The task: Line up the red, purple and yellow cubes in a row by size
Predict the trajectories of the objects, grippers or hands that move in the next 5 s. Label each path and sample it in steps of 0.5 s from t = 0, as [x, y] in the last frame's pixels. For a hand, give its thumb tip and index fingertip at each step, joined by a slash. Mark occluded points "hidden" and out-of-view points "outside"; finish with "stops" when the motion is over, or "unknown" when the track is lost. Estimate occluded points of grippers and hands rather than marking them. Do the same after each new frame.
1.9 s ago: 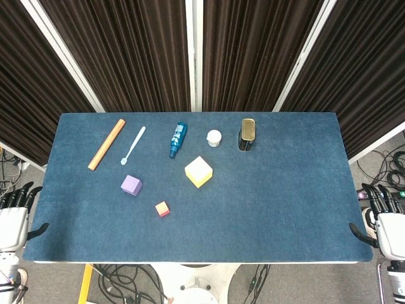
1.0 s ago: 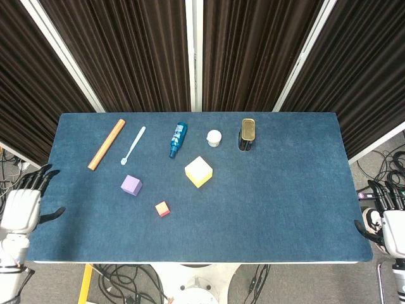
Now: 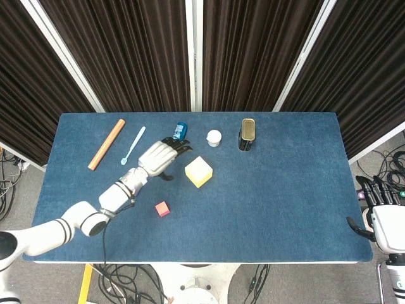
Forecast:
yellow cube: [199, 172] [199, 172] [199, 173] [193, 173] [187, 170] stops
purple cube: hidden [132, 185] [132, 185] [132, 185] [132, 185] [132, 185] [132, 185] [132, 185] [134, 182] [144, 176] [158, 173]
left robot hand: [173, 178]/[192, 148] [187, 184]/[211, 161] [187, 183]/[211, 165] [183, 182]/[207, 169] [176, 177]/[201, 166] [172, 174]/[198, 151] [146, 186]/[166, 159] [128, 195]/[143, 172] [130, 192]/[140, 171] [142, 186]/[147, 165] [158, 183]/[160, 162]
right robot hand: [347, 217]/[356, 176] [349, 215]/[359, 174] [352, 215]/[364, 175] [355, 217]/[367, 176] [355, 219]/[368, 179] [354, 220]/[367, 180] [349, 220]/[360, 180] [346, 220]/[356, 179] [346, 220]/[356, 179] [347, 219]/[357, 179] [350, 219]/[361, 179]

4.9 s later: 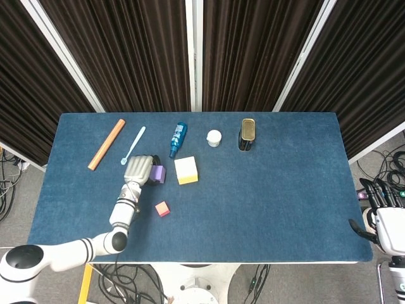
purple cube: [157, 174] [162, 173] [166, 174] [168, 175] [168, 175] [168, 175] [170, 174] stops
left robot hand: [157, 183]/[159, 162] [162, 182]/[162, 161] [168, 182]/[167, 161] [166, 182]/[168, 154] [152, 181]/[163, 145] [158, 181]/[168, 145] [163, 180]/[172, 145] [154, 178]/[164, 146] [150, 201]/[165, 176] [155, 216]/[175, 199] [158, 216]/[174, 203]
right robot hand: [349, 219]/[360, 179] [353, 220]/[365, 179] [357, 220]/[370, 179] [358, 220]/[372, 180] [356, 220]/[370, 180] [357, 220]/[370, 180] [359, 220]/[372, 180] [358, 220]/[370, 179] [355, 221]/[367, 180] stops

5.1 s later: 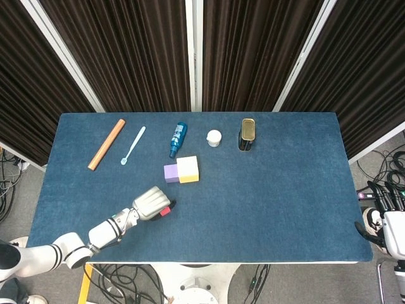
red cube: [163, 208] [157, 195] [147, 178] [151, 176] [153, 175] [154, 177] [154, 177] [154, 177] [154, 177] [157, 177] [160, 176]
left robot hand: [159, 217]/[174, 203] [153, 204]/[163, 187] [145, 187]/[151, 169] [149, 184]/[154, 167] [151, 183]/[156, 166] [149, 183]/[156, 164] [135, 184]/[145, 153] [138, 181]/[147, 147] [147, 181]/[153, 147] [151, 180]/[156, 147] [154, 179]/[160, 147]

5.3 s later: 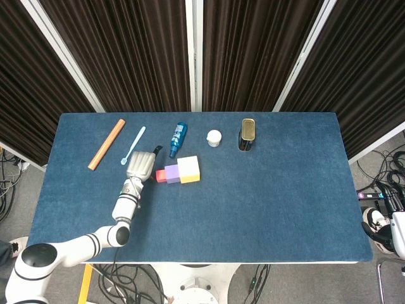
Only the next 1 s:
left robot hand: [156, 179]/[162, 147] [156, 179]/[163, 147] [136, 174]/[137, 137]

